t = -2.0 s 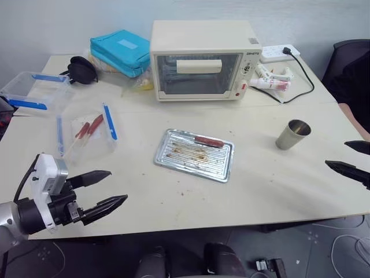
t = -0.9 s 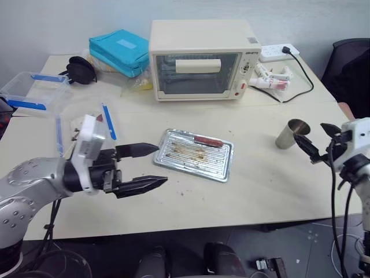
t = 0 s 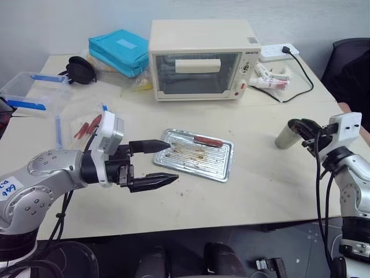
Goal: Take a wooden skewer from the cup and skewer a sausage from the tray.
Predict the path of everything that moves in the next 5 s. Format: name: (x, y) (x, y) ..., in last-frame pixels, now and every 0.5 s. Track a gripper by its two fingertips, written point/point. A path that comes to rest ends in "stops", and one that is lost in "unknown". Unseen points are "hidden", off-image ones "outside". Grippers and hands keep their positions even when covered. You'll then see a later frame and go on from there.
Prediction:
wooden skewer: (296, 130) (296, 129) (308, 115) (273, 106) (227, 113) (209, 119) (190, 125) (192, 124) stops
left gripper: (171, 145)/(179, 176) (171, 145)/(179, 175) (175, 143)/(183, 172) (174, 136)/(183, 165) (172, 129)/(183, 159) (174, 124)/(186, 154) (176, 118)/(188, 149) (179, 121)/(189, 146) (181, 122)/(189, 142) (183, 124)/(188, 136) (184, 127)/(187, 131)
right gripper: (301, 119)/(293, 123) (300, 115)/(296, 118) (314, 89)/(312, 93) (280, 74)/(278, 77) (234, 83)/(232, 86) (217, 91)/(215, 94) (200, 98)/(199, 102) (202, 96)/(201, 100) (204, 93)/(203, 97) (205, 91)/(204, 94) (206, 94)/(204, 99)

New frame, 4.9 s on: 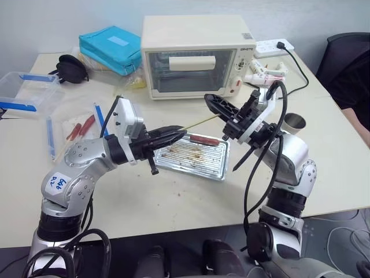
wooden skewer: (193, 125) (193, 123) (157, 134) (144, 148) (144, 152) (144, 151) (146, 150) (146, 150) (147, 154) (158, 167) (164, 168)
red sausage: (204, 140) (204, 140) (204, 140) (204, 140) (205, 142) (204, 142) (205, 143) (203, 146) (206, 149) (224, 154) (220, 169)
left gripper: (184, 127)/(187, 131) (182, 127)/(184, 131) (150, 136)/(153, 140) (135, 150)/(138, 154) (134, 155)/(137, 159) (136, 154)/(139, 158) (137, 153)/(140, 157) (137, 152)/(140, 156) (135, 156)/(139, 160) (138, 167)/(141, 172) (146, 167)/(149, 172)
right gripper: (205, 94)/(204, 97) (207, 92)/(205, 108) (222, 124)/(213, 135) (209, 127)/(203, 143) (202, 134)/(201, 143) (202, 132)/(198, 144) (204, 136)/(200, 148) (203, 142)/(200, 150) (207, 145)/(205, 152) (229, 150)/(227, 159) (225, 164)/(224, 174)

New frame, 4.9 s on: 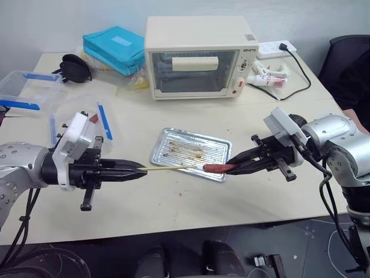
wooden skewer: (164, 168) (168, 168) (167, 168) (166, 168) (166, 168) (170, 168) (173, 167) (171, 163) (118, 131) (62, 136) (86, 138)
red sausage: (220, 169) (218, 170) (217, 170) (216, 169) (214, 169) (210, 169) (205, 168) (202, 162) (141, 113) (71, 120) (95, 126)
left gripper: (146, 167)/(148, 172) (150, 167)/(151, 172) (149, 167)/(151, 172) (148, 166)/(150, 172) (149, 167)/(150, 172) (153, 166)/(155, 172) (156, 165)/(157, 171) (153, 162)/(155, 168) (110, 136)/(114, 139) (61, 138)/(65, 141) (73, 141)/(88, 140)
right gripper: (226, 163)/(224, 173) (223, 165)/(223, 175) (222, 165)/(221, 174) (221, 164)/(220, 174) (219, 164)/(218, 173) (215, 164)/(213, 174) (210, 162)/(208, 172) (202, 153)/(212, 181) (218, 120)/(219, 144) (210, 114)/(210, 140) (209, 109)/(209, 136)

